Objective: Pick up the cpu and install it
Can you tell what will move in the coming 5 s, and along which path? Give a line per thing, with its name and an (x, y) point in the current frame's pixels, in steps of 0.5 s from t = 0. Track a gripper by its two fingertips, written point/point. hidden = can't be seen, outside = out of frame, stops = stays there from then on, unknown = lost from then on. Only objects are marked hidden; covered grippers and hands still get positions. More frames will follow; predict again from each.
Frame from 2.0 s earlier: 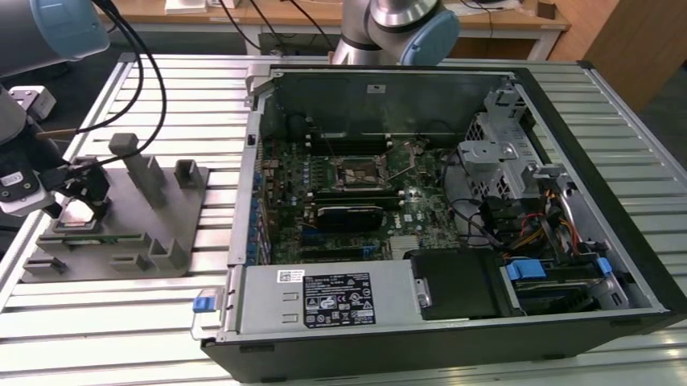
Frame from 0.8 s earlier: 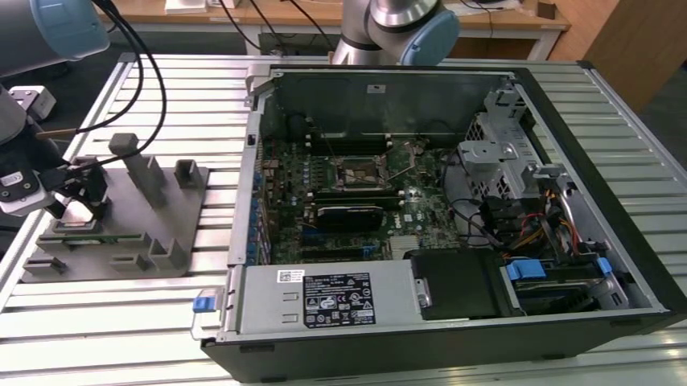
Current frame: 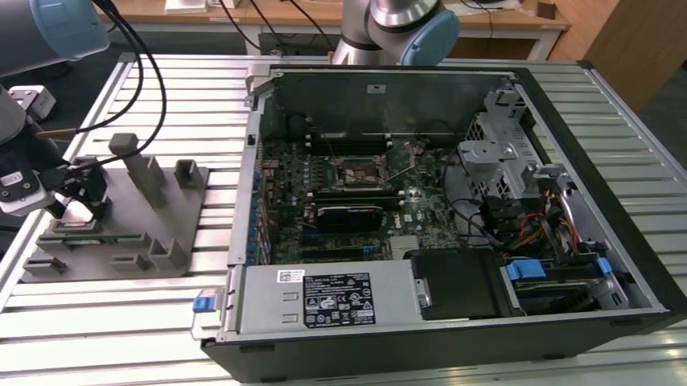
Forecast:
silver square CPU: (77, 213) (77, 213) (76, 213) (75, 213) (74, 212) (73, 211) (72, 209) (70, 208) stops

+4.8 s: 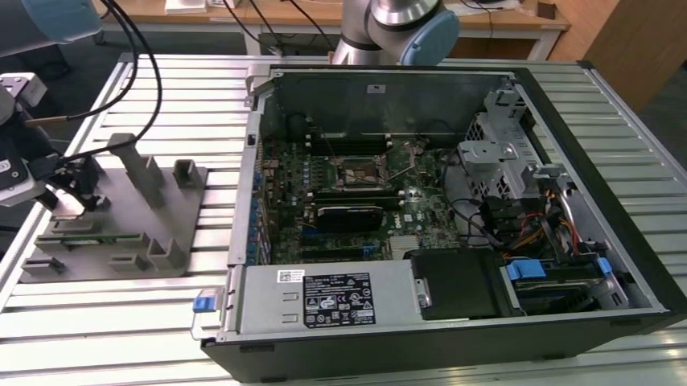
silver square CPU: (68, 206) (65, 203) (62, 200) (58, 195) (53, 191) (47, 184) (40, 178) (33, 171) (26, 164) (20, 157) (13, 150)
gripper: (102, 212)/(72, 214) (100, 210)/(70, 212) (98, 207)/(67, 209) (94, 203)/(63, 205) (90, 198)/(58, 199) (84, 192)/(52, 193) (79, 186)/(46, 188) (75, 180)/(41, 182) (70, 175)/(35, 177) (65, 170)/(30, 171) (57, 161)/(21, 162)

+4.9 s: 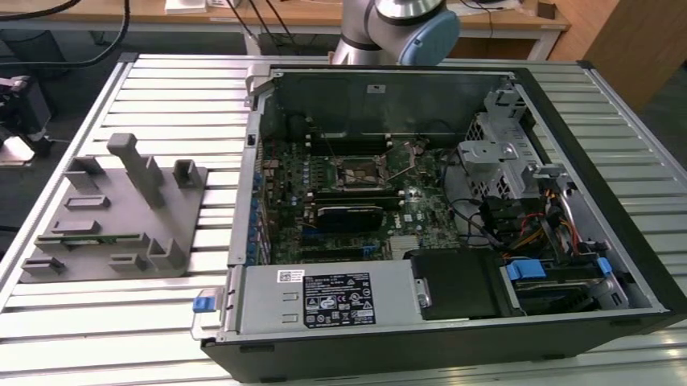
silver square CPU: (14, 151) (8, 144) (2, 135) hidden hidden hidden hidden hidden hidden hidden (6, 107)
gripper: (59, 163)/(23, 164) (52, 155)/(15, 157) (46, 148)/(8, 149) (40, 141)/(2, 143) (34, 135)/outside (29, 128)/outside (25, 124)/outside (26, 124)/outside (32, 124)/outside (42, 124)/(1, 125) (53, 124)/(13, 125)

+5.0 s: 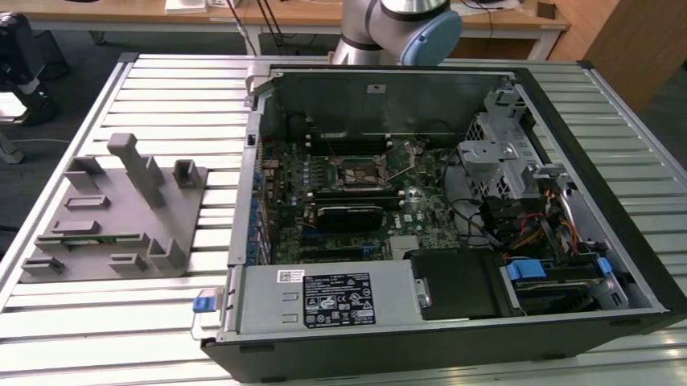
silver square CPU: (6, 107) (17, 107) (27, 107) (38, 107) (48, 107) (60, 107) (73, 106) (91, 106) (106, 106) (122, 105) (140, 105)
gripper: (53, 124)/(13, 125) (64, 123)/(24, 125) (76, 123)/(36, 125) (86, 123)/(47, 125) (96, 123)/(56, 124) (107, 122)/(67, 124) (118, 122)/(79, 124) (132, 122)/(93, 123) (147, 121)/(109, 123) (163, 121)/(125, 123) (178, 121)/(139, 122)

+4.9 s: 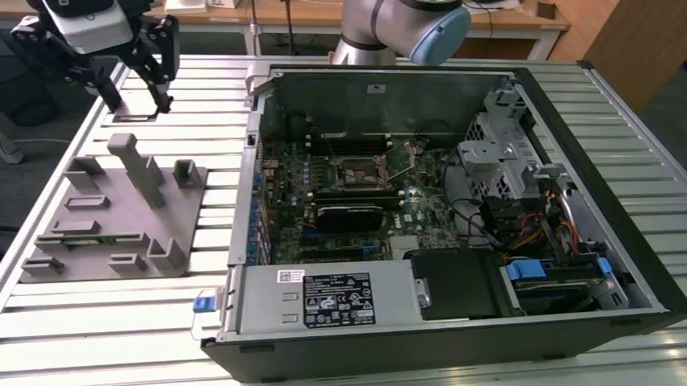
silver square CPU: (136, 105) (152, 105) (167, 105) (181, 105) (199, 105) (215, 105) (230, 105) (243, 105) (258, 105) (278, 105) (293, 105)
gripper: (175, 121)/(136, 122) (190, 121)/(152, 122) (204, 120)/(166, 122) (216, 120)/(178, 122) (229, 120)/(192, 121) (244, 120)/(207, 121) (258, 119)/(221, 121) (271, 119)/(235, 121) (285, 119)/(249, 120) (301, 119)/(264, 120) (314, 118)/(278, 120)

